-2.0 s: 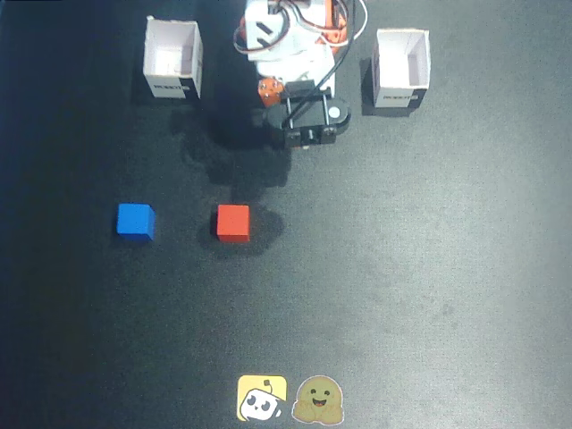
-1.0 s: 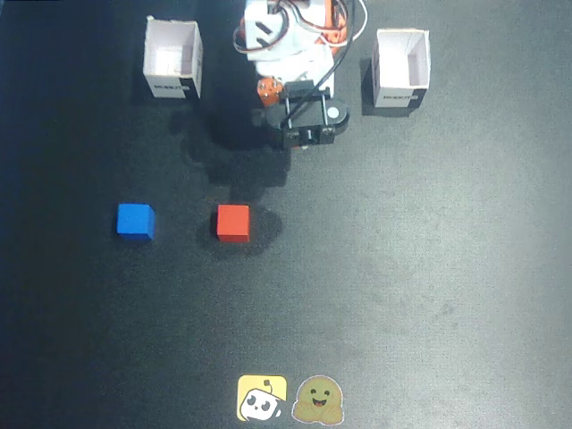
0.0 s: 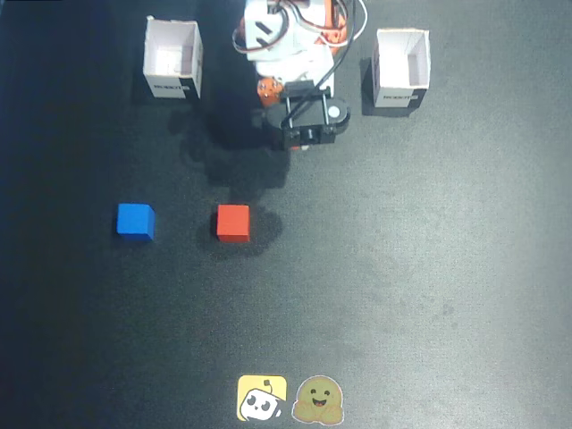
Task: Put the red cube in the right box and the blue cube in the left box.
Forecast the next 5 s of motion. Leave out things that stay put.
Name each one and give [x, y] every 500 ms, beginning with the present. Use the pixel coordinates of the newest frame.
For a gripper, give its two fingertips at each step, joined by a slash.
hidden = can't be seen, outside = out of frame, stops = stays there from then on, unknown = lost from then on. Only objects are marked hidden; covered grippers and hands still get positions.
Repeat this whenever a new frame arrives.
red cube: [233, 223] [233, 223] [233, 223] [233, 223] [233, 223] [233, 223] [231, 221] [218, 207] [185, 152] [163, 114] [145, 83]
gripper: [299, 148]/[299, 148] [276, 168]/[276, 168] [262, 209]/[245, 210] [256, 237]/[222, 242] [257, 242]/[217, 247] [253, 239]/[214, 244] [255, 231]/[227, 235] [246, 220]/[220, 222] [205, 174]/[178, 169] [184, 138]/[158, 128] [148, 100]/[127, 82]

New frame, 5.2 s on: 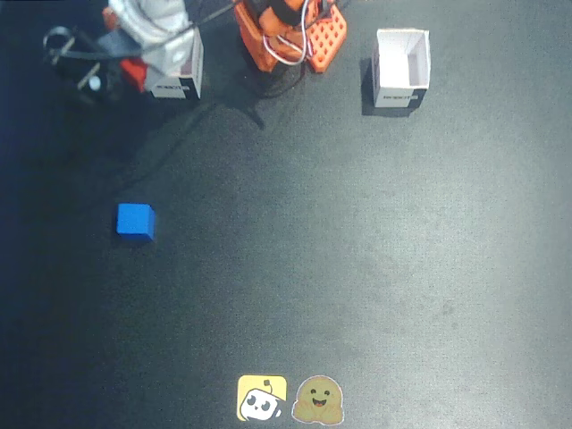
red cube: [138, 71] [148, 51] [154, 38] hidden hidden hidden [178, 56] hidden hidden hidden [178, 56]
gripper: [145, 89]/[126, 69] [153, 61]/[140, 39] [159, 57]/[151, 33] [158, 56]/[147, 28] [169, 95]/[169, 95] [243, 129]/[243, 129] [267, 140]/[267, 140] [233, 184]/[233, 184] [163, 216]/[154, 214] [150, 232]/[119, 227] [144, 237]/[98, 230]

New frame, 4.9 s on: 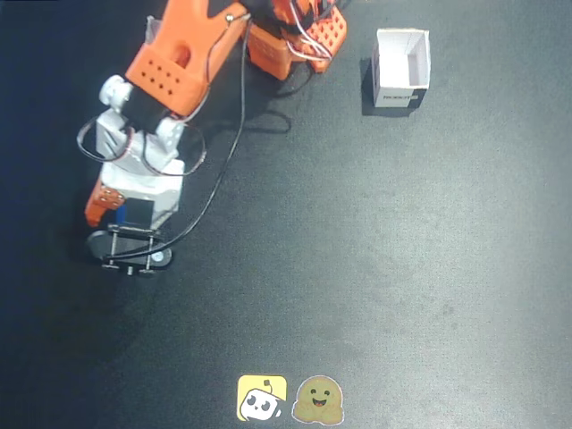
blue cube: [136, 222] [136, 222] [136, 222] [137, 219] [139, 217] [144, 214] [145, 210] [202, 189] [264, 167] [335, 137] [393, 102]
gripper: [145, 235]/[100, 228] [143, 239]/[96, 233] [160, 238]/[109, 231] [166, 233]/[115, 226] [167, 225]/[116, 219] [161, 222]/[131, 218] [164, 216]/[138, 213] [190, 204]/[163, 201] [272, 175]/[246, 181] [343, 136]/[319, 149] [396, 99]/[377, 116]

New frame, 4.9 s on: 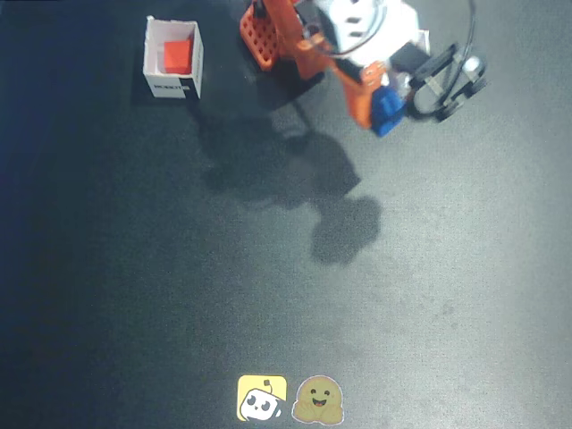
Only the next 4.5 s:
blue cube: [385, 111] [423, 69] [419, 46] [409, 55] [398, 65] stops
gripper: [392, 105]/[371, 122] [423, 64]/[407, 84] [417, 36]/[405, 58] [408, 37]/[396, 58] [409, 33]/[394, 61] [420, 54]/[420, 54] [401, 128]/[401, 128] [327, 175]/[327, 175] [296, 176]/[296, 176] [297, 160]/[297, 160]

